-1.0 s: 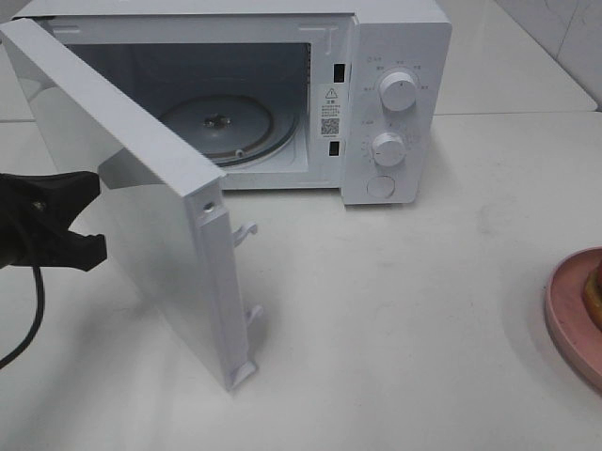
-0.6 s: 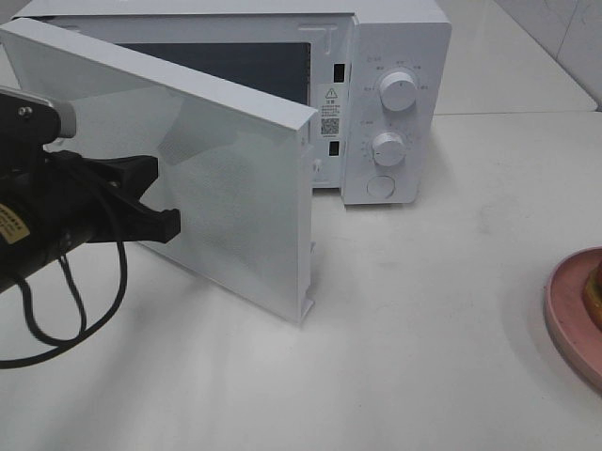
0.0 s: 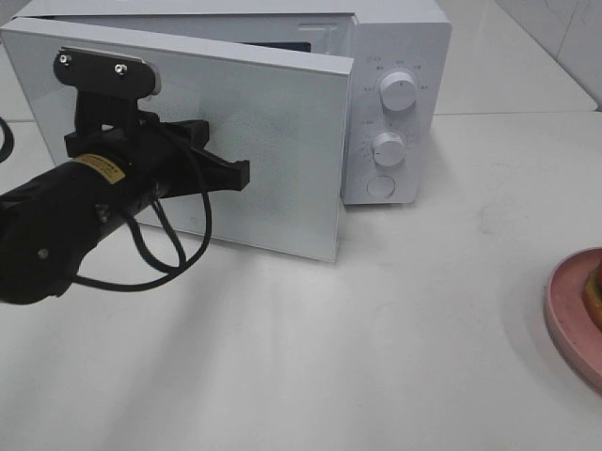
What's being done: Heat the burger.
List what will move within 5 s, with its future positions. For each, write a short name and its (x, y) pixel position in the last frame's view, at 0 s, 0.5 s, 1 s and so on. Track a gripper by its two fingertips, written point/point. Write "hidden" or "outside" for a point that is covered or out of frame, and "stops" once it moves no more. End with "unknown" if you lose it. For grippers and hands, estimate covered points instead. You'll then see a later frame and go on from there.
white microwave door: (185, 139) (188, 121) (189, 116) stops
black robot gripper: (246, 175)/(207, 133) (291, 140)/(247, 108) (335, 148)/(293, 119) (335, 137)/(294, 112) (336, 145)/(303, 120) (337, 215)/(322, 180) (241, 263)/(228, 199) (109, 240)/(88, 156) outside outside outside

